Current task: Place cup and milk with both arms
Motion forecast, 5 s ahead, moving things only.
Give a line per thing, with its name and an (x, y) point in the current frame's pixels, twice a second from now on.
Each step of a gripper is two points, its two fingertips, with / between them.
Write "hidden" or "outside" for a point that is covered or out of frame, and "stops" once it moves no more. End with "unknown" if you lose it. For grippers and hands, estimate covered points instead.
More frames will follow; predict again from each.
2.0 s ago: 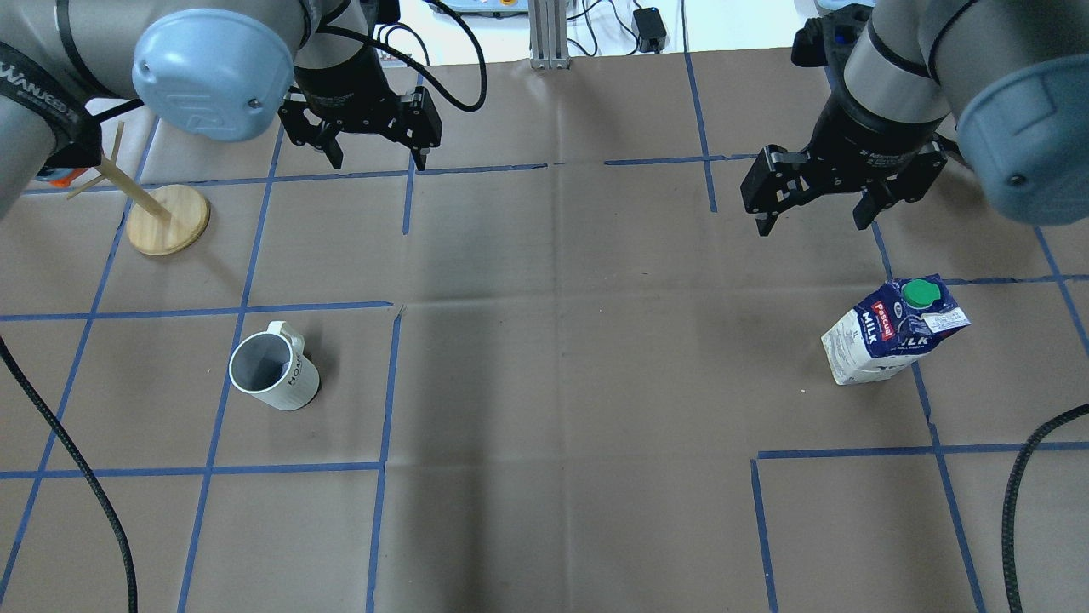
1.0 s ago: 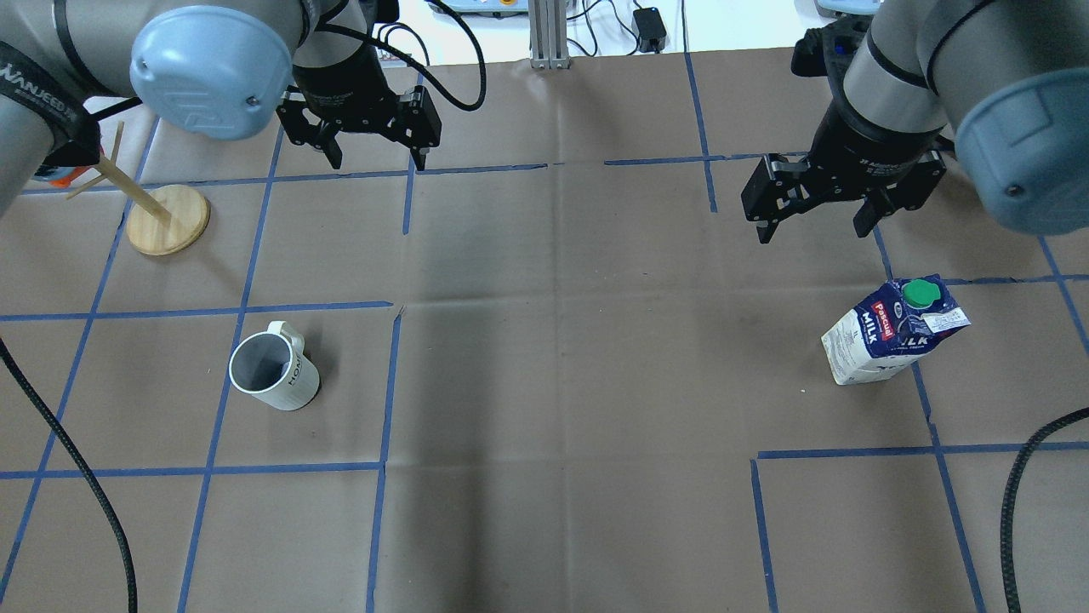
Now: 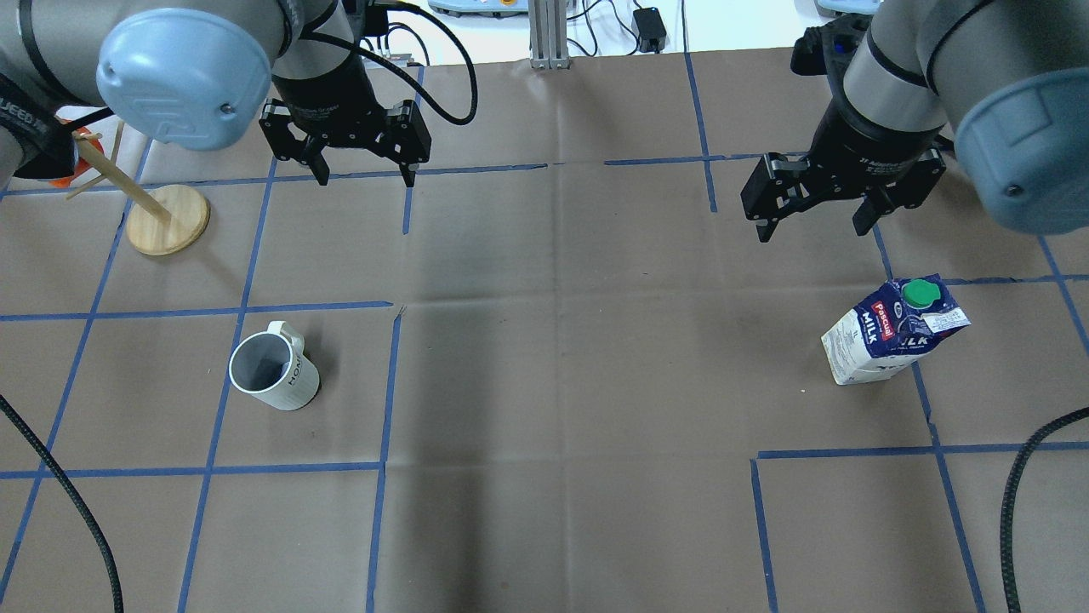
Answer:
white mug: (274, 368) (274, 368) (274, 368) (274, 368) (274, 368) (274, 368) (274, 368) (274, 371) (268, 354) (286, 309) (339, 249)
robot's left gripper: (330, 181)/(409, 182) (291, 220)/(371, 222) (235, 248)/(313, 257) (182, 307)/(254, 312) (181, 346)/(248, 351) (195, 362)/(256, 364) (208, 373)/(261, 372) (235, 379)/(250, 378) (237, 367)/(240, 366) (235, 317)/(238, 317) (315, 233)/(317, 233)

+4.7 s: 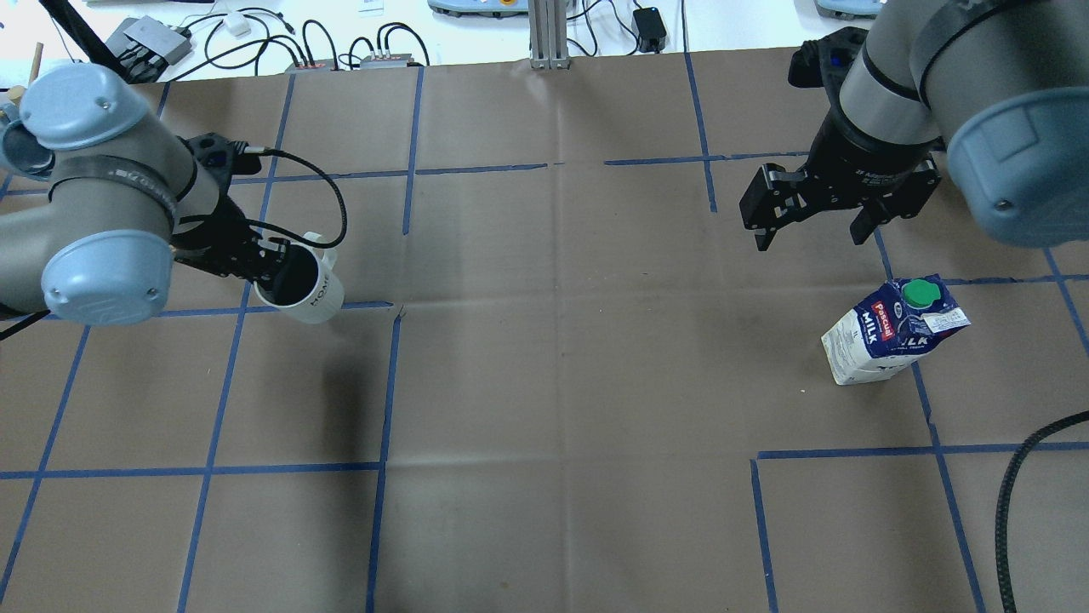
white mug: (301, 281) (372, 221) (441, 180) (504, 179) (524, 187) (522, 197) stops
robot's left gripper: (265, 283)/(268, 283) (366, 192)/(369, 192) (458, 154)/(460, 154) (494, 165)/(496, 165) (495, 189)/(497, 189) (493, 194)/(498, 194) (465, 174)/(509, 171) (394, 125)/(468, 124) (355, 201)/(438, 203) (334, 244)/(416, 242) (328, 246)/(409, 243)
robot's right gripper: (764, 241)/(852, 236) (764, 241)/(852, 237) (764, 246)/(851, 241) (764, 246)/(851, 242) (764, 246)/(851, 242) (764, 246)/(851, 242) (764, 247)/(851, 242) (764, 247)/(851, 242) (787, 235)/(872, 225) (898, 245)/(979, 232) (912, 276)/(989, 262)

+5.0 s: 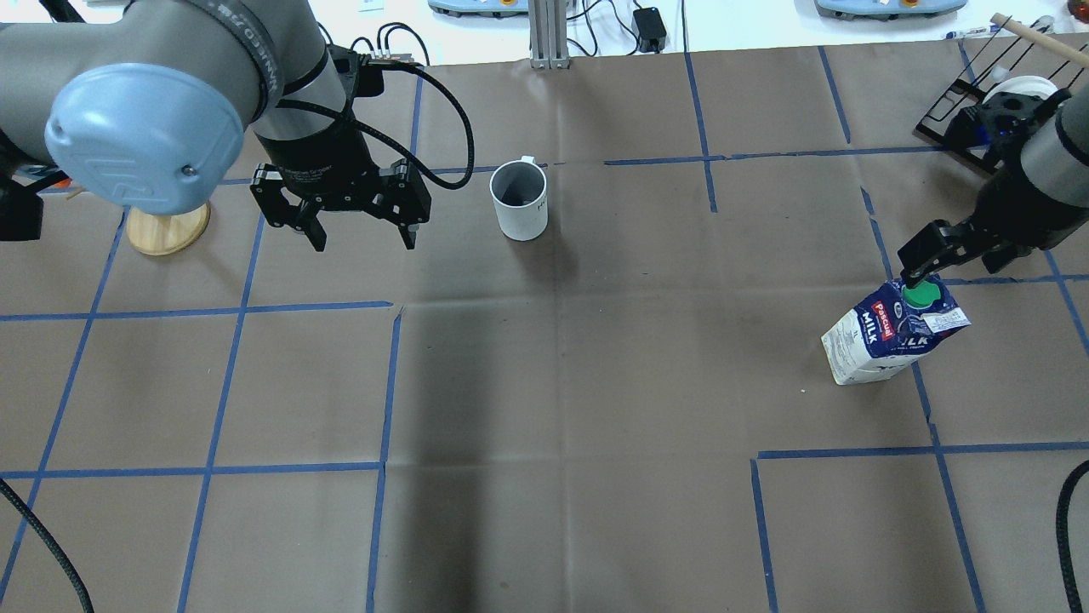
blue and white milk carton: (890, 332) (890, 332) (890, 332) (895, 329) (904, 302) (865, 231) (721, 146) (659, 156) (597, 167) (576, 172) (576, 174)
robot's left gripper: (328, 246)/(409, 243) (329, 248)/(411, 245) (324, 254)/(407, 252) (308, 245)/(392, 245) (257, 240)/(345, 248) stops
robot's right gripper: (911, 277)/(988, 264) (890, 304)/(964, 293) (885, 309)/(958, 299) (902, 305)/(936, 301) (930, 253)/(964, 248) (848, 175)/(883, 171) (707, 94)/(739, 92) (594, 96)/(623, 95) (567, 132)/(594, 131) (558, 123)/(616, 122) (579, 99)/(649, 95)

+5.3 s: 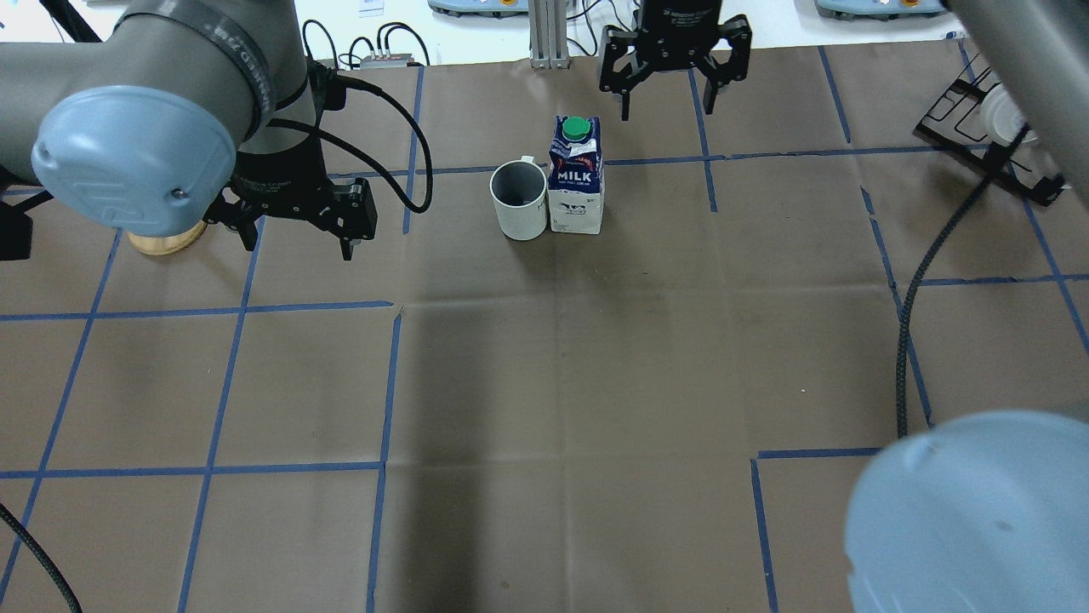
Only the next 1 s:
robot's right gripper: (631, 114)/(707, 109) (749, 204)/(838, 203) (761, 230)/(852, 231)

